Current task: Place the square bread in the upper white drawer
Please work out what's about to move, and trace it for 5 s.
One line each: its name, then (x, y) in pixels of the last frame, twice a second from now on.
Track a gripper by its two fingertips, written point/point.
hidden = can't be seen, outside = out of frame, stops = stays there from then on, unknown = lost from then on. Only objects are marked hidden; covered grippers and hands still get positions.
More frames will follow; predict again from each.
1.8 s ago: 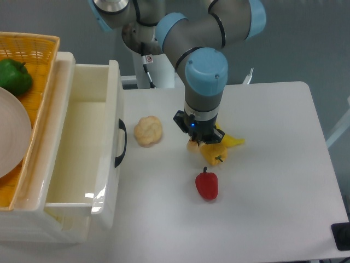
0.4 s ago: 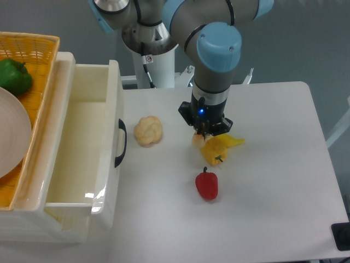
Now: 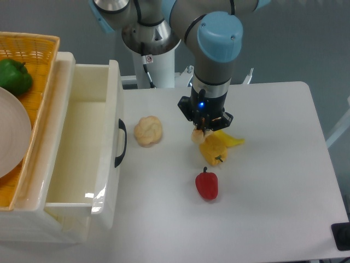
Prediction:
golden square bread: (199, 131) (197, 129) (187, 123) (161, 111) (138, 104) (130, 102) (117, 103) (100, 107) (89, 112) (89, 114) (87, 114)
gripper: (202, 131)/(202, 131) (202, 130)/(202, 130) (191, 128)/(191, 128) (167, 108)/(167, 108) (138, 107)/(138, 107) (136, 105)/(136, 105) (123, 104)/(123, 104) (98, 111)/(97, 111) (93, 116)/(82, 115) (95, 120)/(77, 117) (92, 121)/(73, 118)

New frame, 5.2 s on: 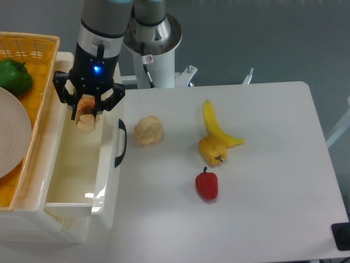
golden square bread: (86, 115) (87, 113) (87, 113) (87, 113) (86, 116) (89, 118) (89, 123) (80, 141) (70, 159) (68, 163) (68, 163)
gripper: (93, 121)/(73, 118) (94, 120)/(71, 116) (94, 120)/(68, 116) (94, 119)/(66, 115) (93, 124)/(65, 119) (94, 126)/(65, 121) (104, 126)/(76, 122) (103, 124)/(74, 120) (123, 127)/(92, 123) (191, 120)/(161, 122) (220, 113)/(186, 117)

